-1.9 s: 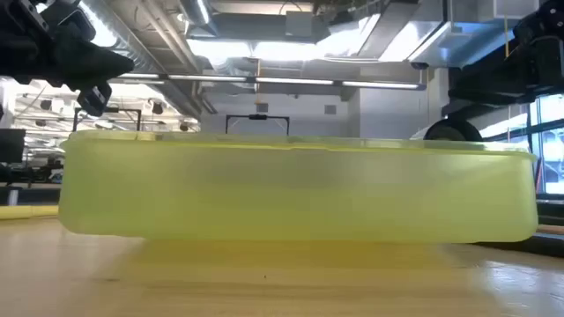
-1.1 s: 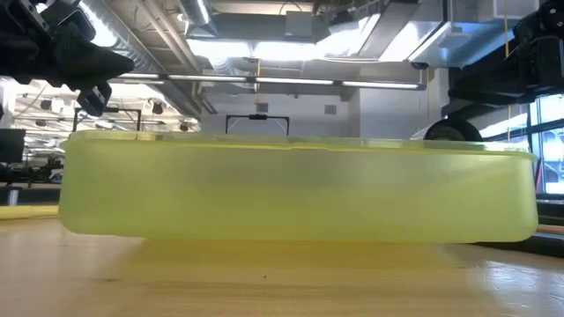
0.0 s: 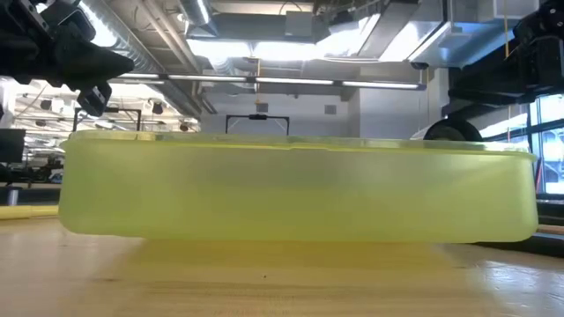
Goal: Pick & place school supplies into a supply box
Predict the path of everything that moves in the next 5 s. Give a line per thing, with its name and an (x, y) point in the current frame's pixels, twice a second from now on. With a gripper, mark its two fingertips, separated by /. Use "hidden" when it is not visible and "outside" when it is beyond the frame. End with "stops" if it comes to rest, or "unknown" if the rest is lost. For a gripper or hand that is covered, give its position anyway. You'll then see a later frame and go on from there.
robot's left gripper: (133, 67)/(133, 67) (133, 67)/(133, 67) (134, 67)/(134, 67) (141, 73)/(141, 73) (141, 73)/(141, 72) (141, 73)/(141, 72) (146, 79)/(145, 76) (147, 39)/(144, 28) (161, 18)/(156, 9) (61, 122)/(61, 117) (40, 165)/(46, 165)
robot's right gripper: (451, 85)/(447, 94) (456, 68)/(446, 93) (455, 54)/(446, 94) (455, 52)/(446, 93) (455, 53)/(446, 92) (455, 53)/(446, 93) (455, 54)/(446, 93) (455, 55)/(446, 92) (455, 54)/(446, 93) (455, 60)/(446, 98) (456, 59)/(447, 98)

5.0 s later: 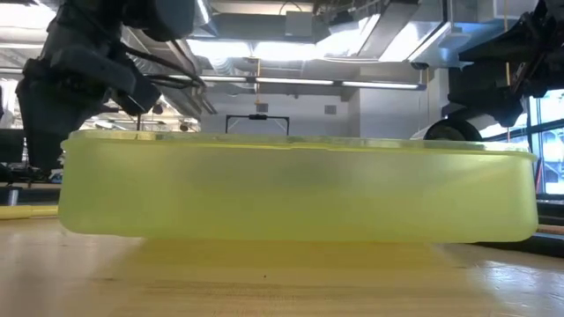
yellow highlighter: (37, 211) (37, 211) (37, 211) (52, 186) (173, 95) (281, 63) (285, 158) (276, 196) (272, 213) stops
robot's left gripper: (40, 165)/(46, 165) (27, 197)/(33, 198) (16, 218)/(19, 219) (47, 204)/(48, 204) (200, 75)/(200, 71) (277, 63)/(277, 59) (294, 158)/(296, 154) (260, 198)/(262, 194) (240, 188)/(243, 174) (146, 72)/(142, 57) (54, 14)/outside

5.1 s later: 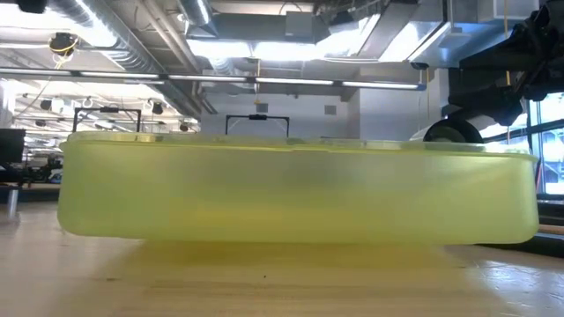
dark marker: hidden hidden hidden hidden hidden hidden hidden hidden hidden (285, 165) (279, 191)
robot's left gripper: (29, 6)/outside outside outside outside outside outside outside outside (254, 84)/(256, 80) (286, 169)/(289, 166) (282, 190)/(286, 186)

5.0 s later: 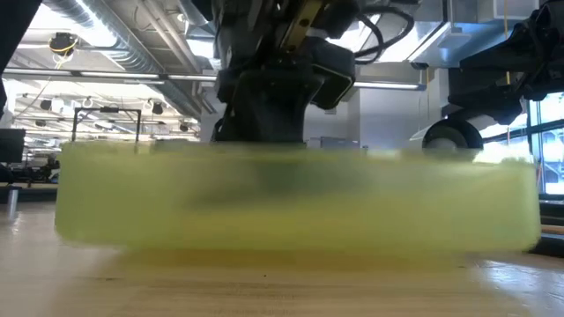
yellow translucent supply box: (298, 198) (298, 190) (298, 191) (298, 191) (298, 191) (298, 191) (298, 191) (298, 191) (298, 191) (292, 191) (280, 191)
dark marker: (279, 191) (278, 188) (282, 225) (282, 225) (282, 225) (282, 225) (282, 225) (282, 225) (282, 225) (276, 225) (264, 225)
black pen: (534, 246) (534, 246) (534, 246) (534, 246) (534, 246) (534, 246) (534, 246) (534, 246) (534, 245) (532, 244) (531, 228)
robot's left gripper: (282, 190)/(286, 186) (278, 189)/(284, 184) (283, 156)/(294, 140) outside outside (212, 29)/(208, 16) stops
robot's right gripper: (458, 66)/(447, 100) (458, 67)/(447, 100) (467, 50)/(448, 92) (452, 10)/(436, 59) (507, 87)/(471, 126) outside/(531, 212) outside/(520, 207) outside/(524, 236) outside/(532, 263) outside/(546, 268) outside

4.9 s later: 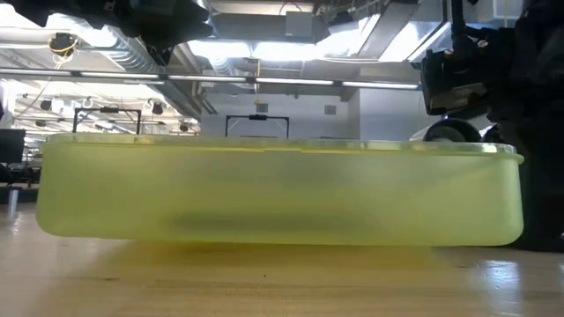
black pen: (529, 242) (539, 169) (373, 71) (309, 119) (289, 176) (297, 188) (296, 182) (281, 218) (278, 228) stops
robot's left gripper: (212, 30)/(208, 17) (212, 30)/(208, 17) (213, 33)/(210, 21) (213, 36)/(210, 25) (212, 40)/(209, 28) (212, 40)/(209, 29) (212, 41)/(209, 29) stops
robot's right gripper: outside outside (347, 51)/(348, 56) (254, 113)/(255, 118) (259, 162)/(260, 166) (305, 190)/(300, 192) (301, 183)/(292, 184) (330, 145)/(313, 155) (496, 67)/(483, 80) outside outside

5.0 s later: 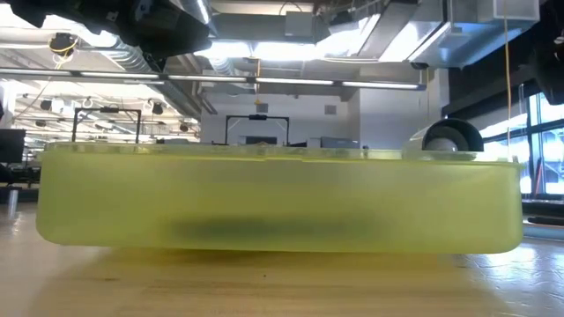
light blue pen: (548, 232) (548, 232) (548, 232) (548, 232) (548, 231) (548, 230) (547, 220) (501, 110) (356, 58) (297, 111) (295, 155)
robot's right gripper: outside outside outside outside outside outside outside outside (344, 47)/(341, 54) (375, 177)/(367, 179) (376, 209)/(369, 209)

